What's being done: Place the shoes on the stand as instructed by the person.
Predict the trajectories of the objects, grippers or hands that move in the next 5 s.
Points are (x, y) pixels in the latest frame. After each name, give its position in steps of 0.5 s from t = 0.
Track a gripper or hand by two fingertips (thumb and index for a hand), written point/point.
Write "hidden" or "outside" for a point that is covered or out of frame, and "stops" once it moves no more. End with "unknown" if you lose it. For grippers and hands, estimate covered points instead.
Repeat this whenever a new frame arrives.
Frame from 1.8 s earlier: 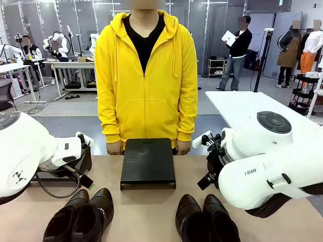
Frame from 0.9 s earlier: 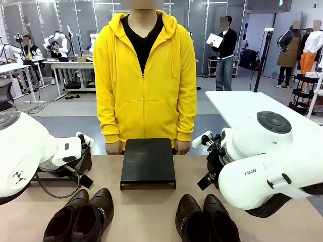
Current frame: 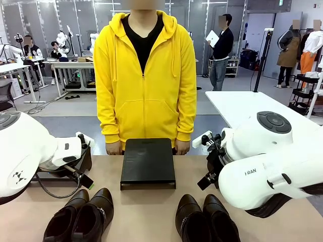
hand on the left: (121, 154)/(118, 157) (121, 154)/(118, 157) (121, 154)/(118, 157) (121, 154)/(118, 157) (121, 154)/(118, 157) (121, 153)/(118, 157) (124, 152)/(121, 156) (127, 153)/(124, 156) (131, 153)/(127, 156) (127, 155)/(123, 158) (123, 156)/(119, 159)
hand on the right: (176, 151)/(178, 155) (176, 150)/(178, 155) (176, 150)/(178, 155) (176, 150)/(178, 154) (176, 150)/(178, 154) (176, 150)/(178, 154) (175, 147)/(177, 152) (197, 107)/(197, 115) (222, 92)/(223, 99) (216, 107)/(223, 115) (212, 113)/(221, 122)
robot's left gripper: (91, 187)/(75, 175) (91, 185)/(75, 174) (89, 165)/(75, 159) (56, 148)/(52, 152) outside outside outside stops
robot's right gripper: (218, 174)/(201, 187) (220, 168)/(202, 180) (215, 154)/(198, 161) (240, 152)/(230, 144) (298, 161)/(300, 142) outside outside stops

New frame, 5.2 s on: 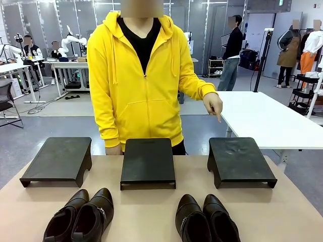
hand on the left: (121, 156)/(118, 160) (130, 154)/(126, 157) (133, 153)/(129, 156) (136, 151)/(132, 155) (134, 152)/(131, 156) (133, 153)/(129, 157) stops
hand on the right: (211, 113)/(220, 123) (216, 112)/(224, 120) (218, 113)/(225, 121) (220, 113)/(227, 122) (220, 113)/(226, 122) (222, 113)/(228, 121) (224, 111)/(230, 120) (222, 109)/(228, 118) (222, 111)/(226, 118) (222, 107)/(226, 116) (220, 106)/(226, 114)
robot's right gripper: outside outside outside (309, 161)/(302, 141) (272, 171)/(258, 156) (249, 187)/(227, 178) (234, 204)/(206, 197) (227, 218)/(197, 214) (227, 226)/(196, 225) (224, 229)/(194, 228) (223, 240)/(195, 241)

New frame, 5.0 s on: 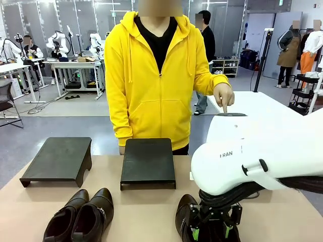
pair of dark leather shoes: (208, 224) (208, 224) (207, 224) (221, 214) (235, 204) (249, 191) (254, 175) (251, 169) (251, 169) (247, 159) (244, 155)
robot's right gripper: (223, 240)/(195, 241) outside outside (213, 237)/(211, 237) (229, 217)/(227, 217) (255, 197)/(253, 197) (258, 176)/(255, 176) (254, 175)/(252, 175) (254, 177)/(252, 177) (251, 162)/(249, 162) (247, 154)/(245, 154)

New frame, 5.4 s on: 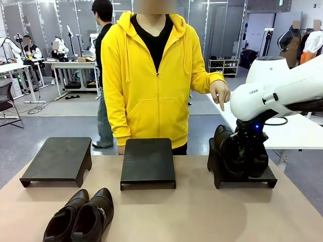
hand on the right: (217, 103)/(224, 111) (217, 103)/(223, 111) (217, 103)/(224, 111) (218, 103)/(224, 111) (218, 103)/(225, 112) (219, 104)/(226, 112) (220, 104)/(226, 113) (219, 105)/(225, 114) (208, 122)/(213, 128) (190, 145)/(193, 147) (187, 149)/(190, 151)
robot's right gripper: (244, 155)/(242, 155) (244, 156)/(242, 156) (242, 157)/(240, 157) (242, 159)/(240, 159) (243, 159)/(238, 159) (249, 158)/(233, 158) (256, 155)/(233, 154) (257, 154)/(233, 154) (257, 155)/(233, 154) (257, 154)/(233, 153) (273, 134)/(246, 132)

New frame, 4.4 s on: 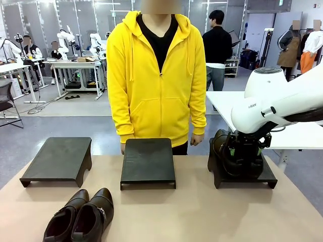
hand on the left: (132, 153)/(129, 156) (130, 154)/(126, 157) (124, 154)/(121, 157) (121, 154)/(118, 158) (119, 154)/(116, 158) (120, 150)/(117, 154) (123, 144)/(120, 148) (126, 135)/(126, 141) (128, 127)/(133, 134) (131, 119)/(138, 128) (137, 116)/(140, 128)
hand on the right: (191, 144)/(194, 146) (188, 148)/(191, 151) (183, 150)/(186, 152) (177, 151)/(180, 153) (174, 151)/(176, 154) (174, 152)/(177, 155) (177, 152)/(180, 156) (178, 151)/(181, 154) (178, 150)/(181, 153) (180, 149)/(183, 152) (184, 150)/(187, 153)
robot's right gripper: (257, 155)/(233, 154) (268, 137)/(242, 135) (297, 137)/(271, 129) outside outside outside stops

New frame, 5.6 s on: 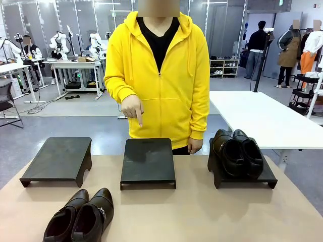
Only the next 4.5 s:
hand on the right: (189, 151)/(192, 154) (196, 152)/(198, 155) (200, 152)/(203, 156) (199, 153)/(202, 156) (190, 154)/(192, 157) (186, 153)/(189, 157) stops
robot's left gripper: outside outside (25, 175)/(10, 176) (57, 187)/(38, 184) (62, 190)/(43, 186) (63, 193)/(43, 189) (77, 205)/(52, 203) (85, 206)/(56, 209) (93, 209)/(65, 212) (94, 216)/(65, 220)

